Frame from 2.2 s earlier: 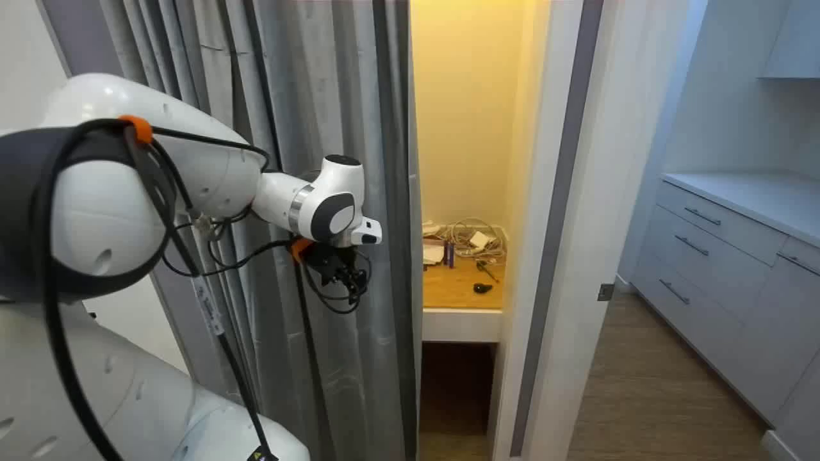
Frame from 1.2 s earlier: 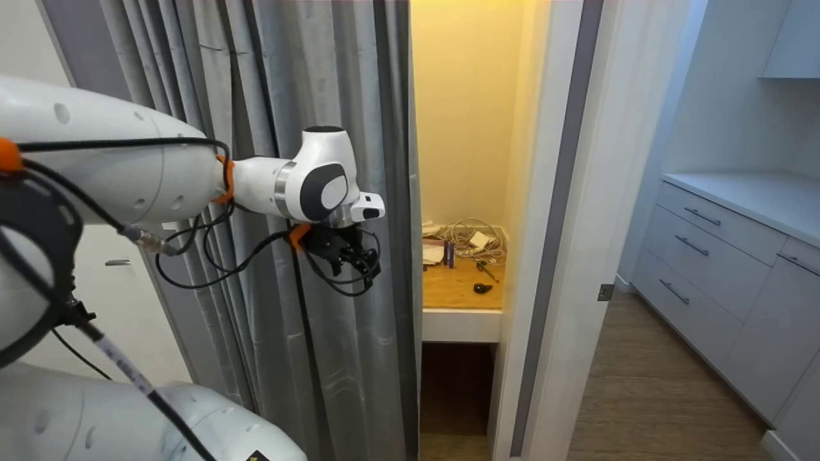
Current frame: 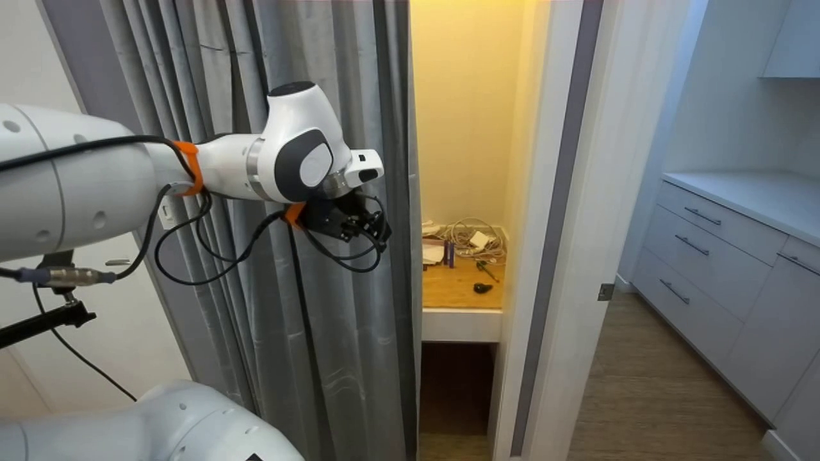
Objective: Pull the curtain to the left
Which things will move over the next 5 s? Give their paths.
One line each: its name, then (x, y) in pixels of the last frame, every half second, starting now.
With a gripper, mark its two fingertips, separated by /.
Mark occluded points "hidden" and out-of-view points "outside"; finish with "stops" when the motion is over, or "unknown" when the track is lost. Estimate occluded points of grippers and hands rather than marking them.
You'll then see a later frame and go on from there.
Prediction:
grey curtain: (290, 215) (290, 215) (290, 215) (290, 215) (290, 215) (290, 215) (289, 215) (285, 216) (277, 217) (261, 219) (247, 220)
gripper: (384, 249)/(352, 240) (394, 230)/(361, 224) (416, 179)/(379, 182) (415, 121)/(377, 132) (430, 93)/(393, 106) (433, 82)/(401, 95) (408, 78)/(395, 83) (385, 78)/(384, 78) (352, 73)/(351, 74) (314, 70)/(313, 71) (280, 72)/(279, 73)

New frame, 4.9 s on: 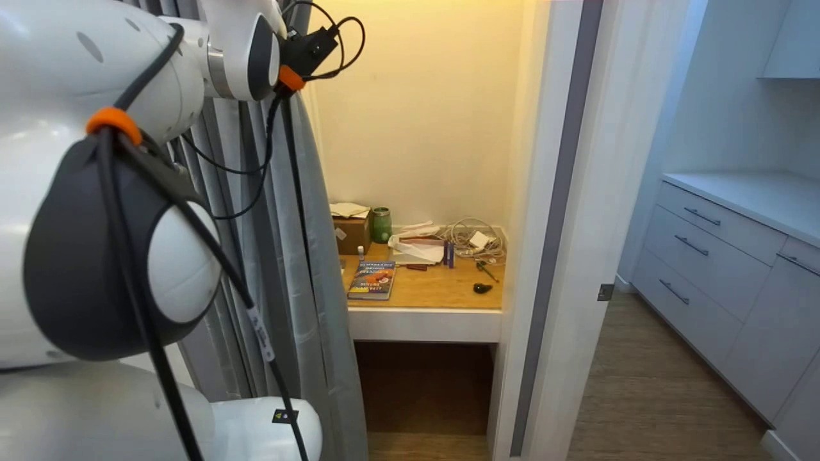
grey curtain: (249, 220) (244, 220) (245, 224) (237, 230) (226, 227) stops
gripper: (287, 71)/(286, 72) (283, 73)/(282, 74) (273, 69)/(272, 70) (234, 62)/(234, 63) (204, 55)/(204, 56) (195, 54)/(195, 55) (182, 51)/(182, 52) (170, 48)/(170, 49) (170, 49)/(170, 51) (189, 55)/(185, 75) (214, 65)/(202, 94)

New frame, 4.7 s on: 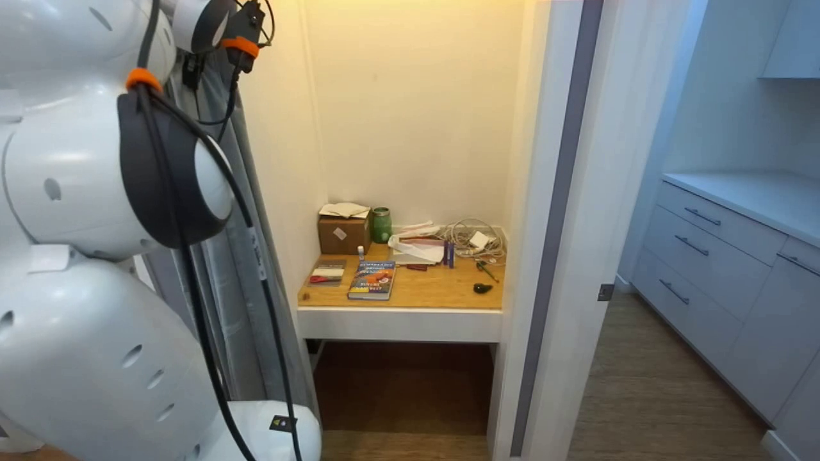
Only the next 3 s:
grey curtain: (217, 223) (227, 222) (238, 221) (247, 219) (256, 217) (263, 215) (263, 215)
gripper: (202, 60)/(195, 86) (223, 70)/(207, 97) (252, 82)/(228, 106) (291, 87)/(262, 112) (317, 95)/(282, 119) (320, 101)/(280, 123) (326, 101)/(285, 126)

